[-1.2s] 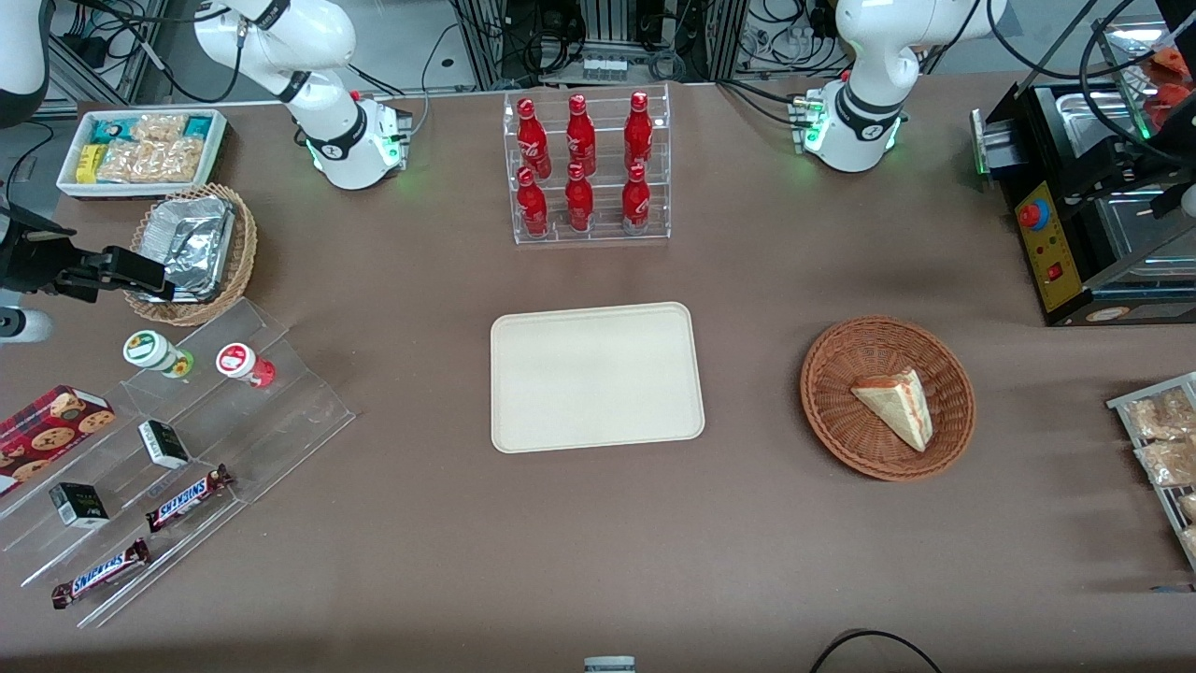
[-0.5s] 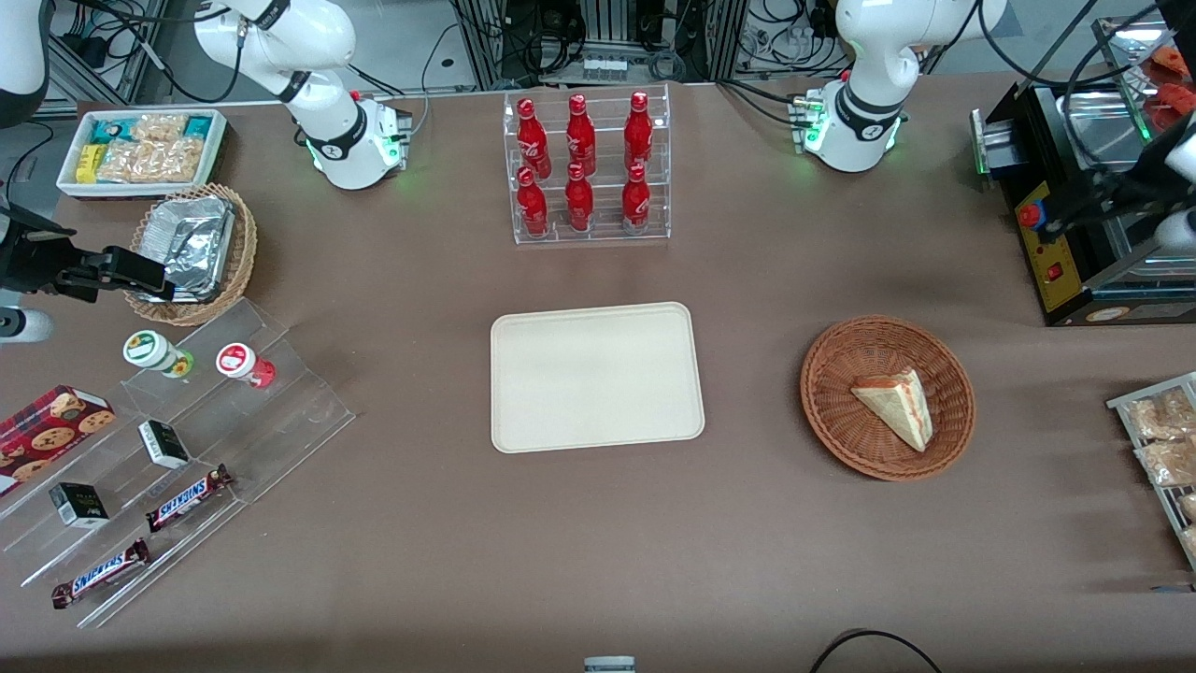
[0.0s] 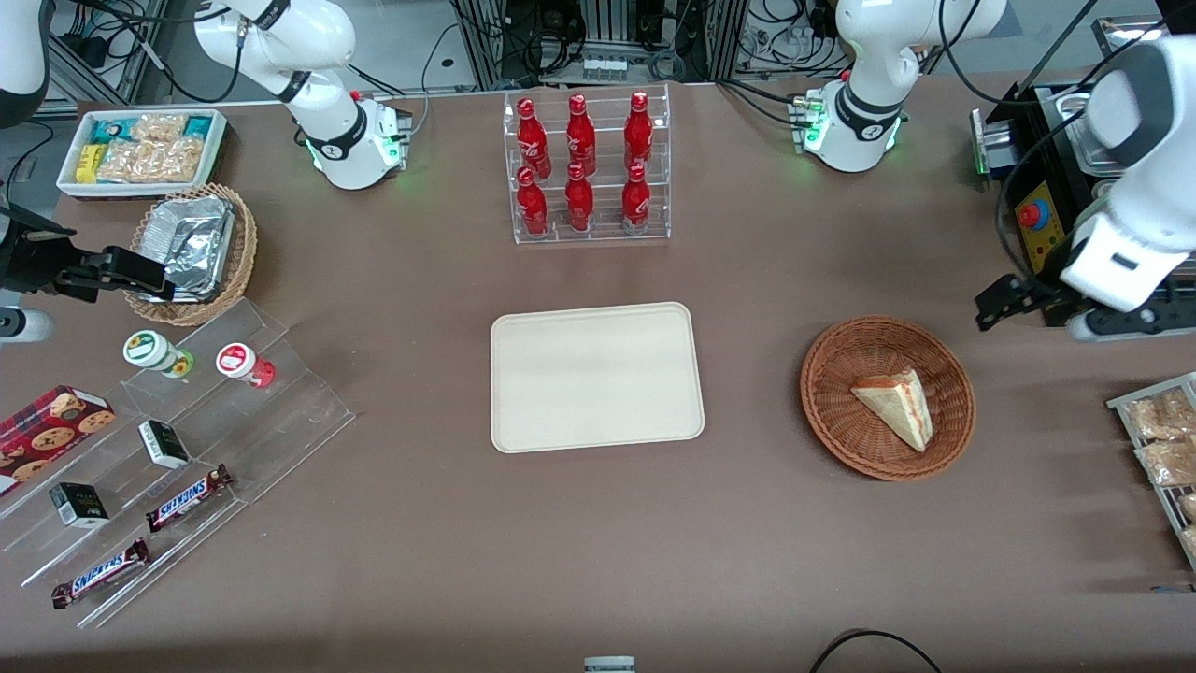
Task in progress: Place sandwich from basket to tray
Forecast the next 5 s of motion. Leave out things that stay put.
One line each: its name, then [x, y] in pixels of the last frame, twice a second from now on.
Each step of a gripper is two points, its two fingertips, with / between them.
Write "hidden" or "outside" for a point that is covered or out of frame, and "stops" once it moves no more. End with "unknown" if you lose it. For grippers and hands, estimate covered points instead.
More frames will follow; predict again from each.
triangular sandwich: [897, 406] [897, 406] [897, 406] [897, 406] [896, 407] [902, 405] [898, 397] [778, 391] [652, 381] [598, 378] [592, 374]
gripper: [984, 324]/[1050, 318] [943, 367]/[994, 350] [910, 399]/[953, 375] [896, 403]/[936, 380] [887, 405]/[918, 382] [888, 404]/[901, 395] [904, 380]/[915, 375] [770, 366]/[782, 363] [643, 349]/[655, 348] [590, 357]/[601, 356] [589, 357]/[598, 357]

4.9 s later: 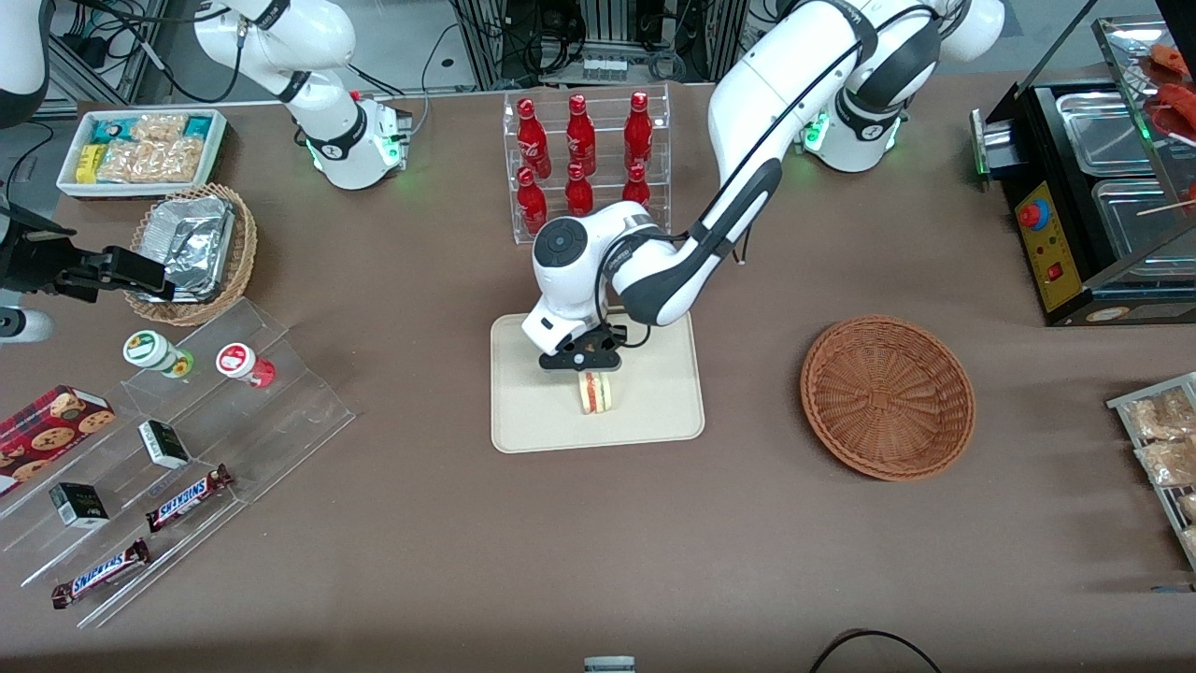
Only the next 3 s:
gripper: [588, 357]/[598, 357] [576, 359]/[604, 357] [555, 356]/[610, 351] [631, 348]/[691, 328] [744, 330]/[812, 311] [879, 284]/[957, 276] [966, 253]/[1045, 253]

